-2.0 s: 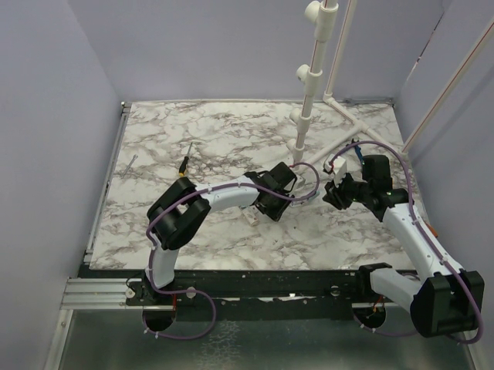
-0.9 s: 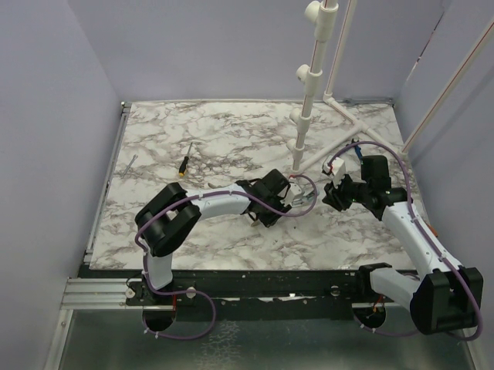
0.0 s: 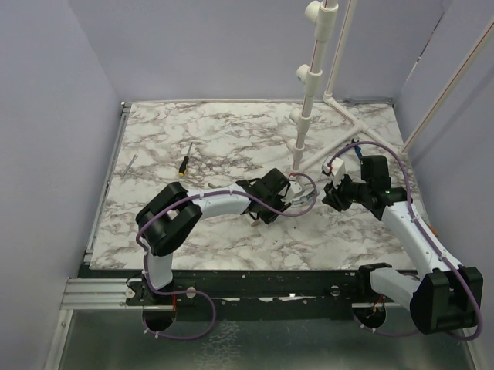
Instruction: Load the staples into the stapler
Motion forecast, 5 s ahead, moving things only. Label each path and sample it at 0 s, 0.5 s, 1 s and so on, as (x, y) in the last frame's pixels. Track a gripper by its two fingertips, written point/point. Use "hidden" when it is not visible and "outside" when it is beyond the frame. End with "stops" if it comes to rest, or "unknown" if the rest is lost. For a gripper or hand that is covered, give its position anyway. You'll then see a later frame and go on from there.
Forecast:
robot's left gripper: (270, 215)/(274, 220) (270, 215)/(273, 219) (270, 216)/(272, 218) (270, 215)/(271, 217) (265, 214)/(266, 216) (250, 195)/(251, 197) (233, 186)/(233, 188) (227, 184)/(228, 185) stops

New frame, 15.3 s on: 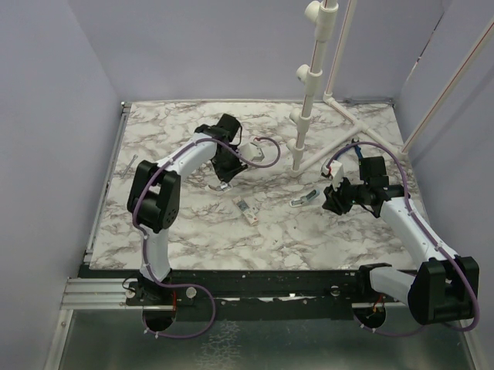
silver staple strip: (243, 206) (243, 206) (243, 206) hidden hidden hidden hidden hidden hidden (275, 232) (275, 232)
robot's left gripper: (226, 177)/(228, 182) (232, 185)/(235, 195) (243, 191)/(247, 200) (242, 198)/(246, 208) (242, 201)/(245, 208) (244, 204)/(245, 208) (245, 203)/(245, 205) (250, 202)/(251, 204) (265, 212)/(267, 221) (266, 211)/(268, 219) (272, 209)/(275, 217)

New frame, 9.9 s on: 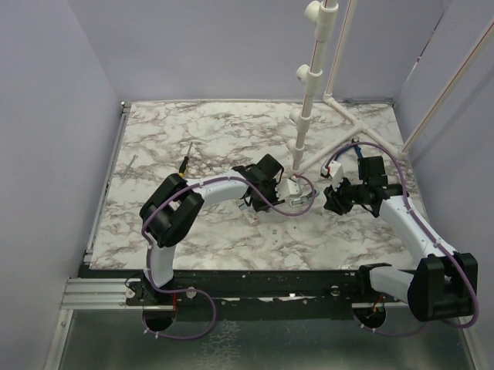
robot's left gripper: (264, 204)/(265, 209) (259, 204)/(260, 210) (264, 207)/(265, 213) (267, 208)/(268, 211) (268, 211)/(268, 211) (264, 207)/(264, 207) (257, 208)/(258, 213) (257, 228)/(253, 240) (256, 269)/(247, 281) (257, 281)/(248, 292) (256, 286)/(250, 294)
robot's right gripper: (325, 206)/(329, 201) (325, 206)/(329, 201) (325, 207)/(329, 201) (325, 207)/(329, 201) (325, 206)/(329, 201) (319, 196)/(322, 189) (313, 192)/(317, 184) (315, 195)/(319, 187) (318, 195)/(321, 188) stops

